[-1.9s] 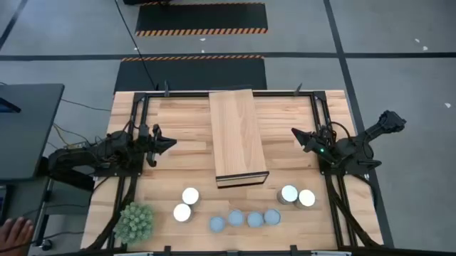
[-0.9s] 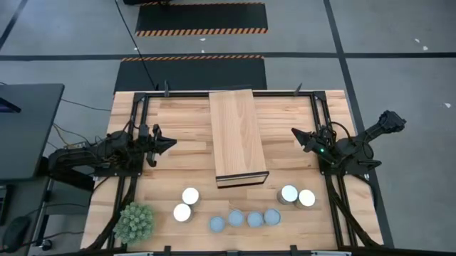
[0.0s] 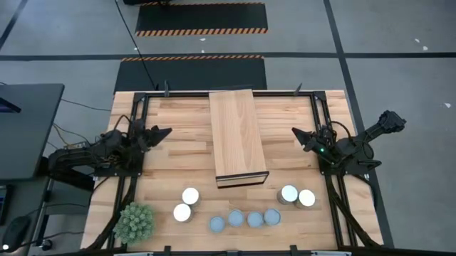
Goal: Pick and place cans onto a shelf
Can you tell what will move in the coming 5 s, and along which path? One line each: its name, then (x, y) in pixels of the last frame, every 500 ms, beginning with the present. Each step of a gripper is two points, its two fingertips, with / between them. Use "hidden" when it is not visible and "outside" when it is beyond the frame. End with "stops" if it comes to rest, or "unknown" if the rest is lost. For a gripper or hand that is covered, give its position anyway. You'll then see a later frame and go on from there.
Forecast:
robot's left gripper: (172, 129)/(172, 130) (170, 126)/(170, 126) (167, 128)/(166, 128) (176, 129)/(175, 133) (181, 149)/(182, 156) (188, 173)/(190, 182) (193, 179)/(196, 188) (192, 182)/(195, 193) (189, 183)/(195, 202) (178, 186)/(189, 202) (180, 187)/(196, 197)
robot's right gripper: (292, 127)/(292, 127) (291, 129)/(291, 129) (297, 121)/(297, 121) (303, 113)/(302, 112) (294, 121)/(295, 118) (280, 145)/(280, 137) (271, 153)/(271, 144) (272, 153)/(272, 143) (271, 150)/(272, 140) stops

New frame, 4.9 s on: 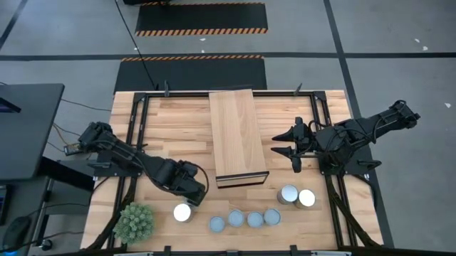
tall can with yellow-green label: (192, 198) hidden hidden hidden hidden hidden hidden hidden hidden (212, 111) (222, 105)
robot's left gripper: (179, 186)/(195, 197) (183, 190)/(199, 200) (182, 190)/(198, 201) (183, 191)/(199, 203) (184, 192)/(198, 203) (185, 191)/(197, 201) (183, 178)/(194, 189) (180, 157)/(192, 167) (185, 128)/(197, 136) (200, 105)/(212, 112) (212, 99)/(223, 108)
robot's right gripper: (271, 149)/(272, 139) (271, 149)/(272, 139) (271, 149)/(272, 139) (271, 148)/(272, 139) (270, 148)/(272, 138) (270, 148)/(272, 138) (270, 148)/(272, 138) (270, 148)/(272, 138) (270, 146)/(271, 137) (271, 129)/(274, 120) (272, 126)/(275, 117)

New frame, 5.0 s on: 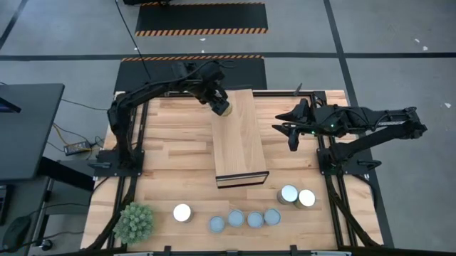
tall can with yellow-green label: (222, 105) (219, 102) (216, 95) (215, 95) (215, 96) (217, 95) (218, 99) stops
robot's left gripper: (212, 99)/(223, 108) (211, 92)/(217, 106) (206, 91)/(218, 99) (204, 92)/(217, 98) (206, 94)/(219, 100) (207, 92)/(220, 98) (208, 97)/(221, 103) (209, 97)/(221, 104) (211, 94)/(224, 102) (214, 90)/(226, 99) (223, 86)/(232, 99)

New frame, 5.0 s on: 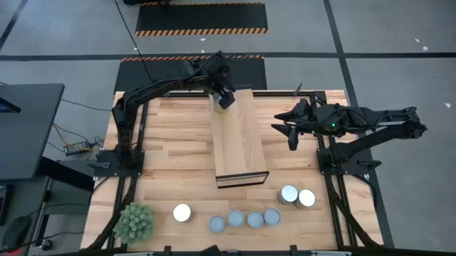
robot's left gripper: (223, 86)/(232, 99) (223, 83)/(227, 100) (218, 78)/(226, 92) (223, 85)/(229, 100) (222, 137)/(221, 155) (206, 178)/(205, 199) (189, 201)/(190, 220) (177, 203)/(179, 217) (168, 207)/(170, 225) (170, 207)/(173, 228) (180, 206)/(186, 226)
robot's right gripper: (271, 125)/(274, 117) (271, 125)/(274, 117) (271, 125)/(274, 117) (271, 126)/(275, 118) (277, 137)/(278, 128) (282, 133)/(284, 124) (282, 132)/(284, 124) (282, 132)/(284, 123) (281, 126)/(284, 120) (279, 127)/(283, 120) (279, 134)/(281, 126)

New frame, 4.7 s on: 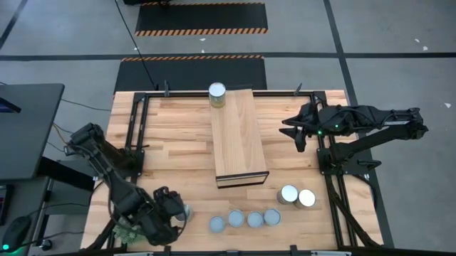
tall can with silver lid: (184, 213) (184, 213) (184, 213) (184, 213) (184, 213) (184, 214) (186, 211) (189, 202) (191, 191) (193, 179) (195, 168)
robot's left gripper: (177, 207)/(182, 228) (181, 203)/(186, 224) (178, 202)/(185, 222) (174, 194)/(183, 209) (175, 198)/(181, 208) (178, 203)/(181, 209) (181, 204)/(181, 204) (186, 194)/(186, 194) (190, 181)/(190, 181) (194, 165)/(194, 165) (195, 153)/(195, 153)

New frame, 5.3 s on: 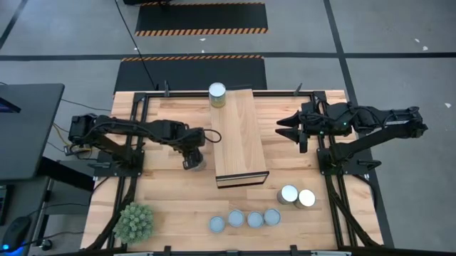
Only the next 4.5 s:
tall can with silver lid: (197, 161) (195, 162) (195, 163) (195, 163) (195, 163) (195, 163) (195, 163) (194, 162) (197, 144) (206, 119)
robot's left gripper: (194, 151)/(194, 151) (192, 150)/(194, 157) (191, 151)/(196, 166) (195, 149)/(199, 166) (196, 149)/(200, 166) (196, 150)/(200, 167) (194, 154)/(198, 170) (195, 156)/(198, 169) (192, 137)/(198, 150) (197, 107)/(206, 118)

